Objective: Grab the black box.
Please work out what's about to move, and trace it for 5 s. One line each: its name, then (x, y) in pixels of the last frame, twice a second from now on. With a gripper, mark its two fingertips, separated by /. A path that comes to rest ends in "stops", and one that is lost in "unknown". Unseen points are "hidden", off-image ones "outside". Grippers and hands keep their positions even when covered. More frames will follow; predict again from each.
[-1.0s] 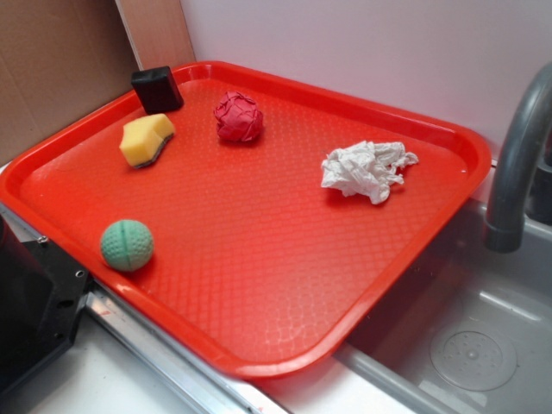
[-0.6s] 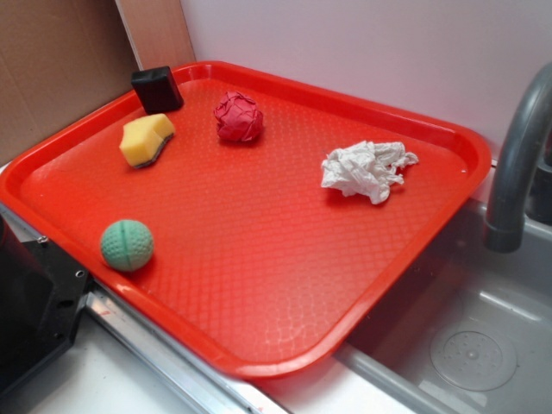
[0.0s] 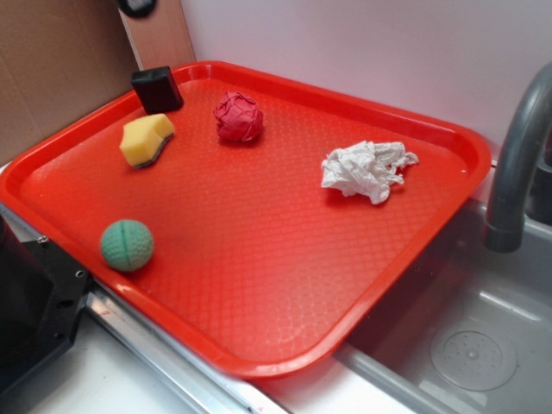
robot's right gripper: outside/(149, 16) (145, 42)/(160, 68) (147, 37)/(160, 63) (146, 37)/(159, 63) (107, 57)/(117, 87) (124, 37)/(134, 66) (129, 41)/(139, 70) (143, 53)/(151, 81) (156, 65)/(162, 94) (173, 58)/(177, 89) (174, 56)/(177, 88)

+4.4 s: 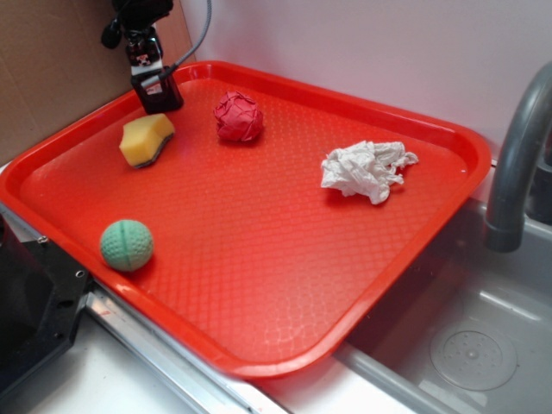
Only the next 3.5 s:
black box: (158, 90) (158, 90) (158, 90) (158, 90) (158, 90) (158, 90) (154, 91) (126, 37)
robot's right gripper: (171, 62)/(175, 92) (174, 56)/(178, 88) (169, 58)/(173, 89) (170, 70)/(175, 101) (181, 88)/(185, 114) (184, 93)/(187, 111) (183, 93)/(187, 111) (156, 45)/(169, 59)

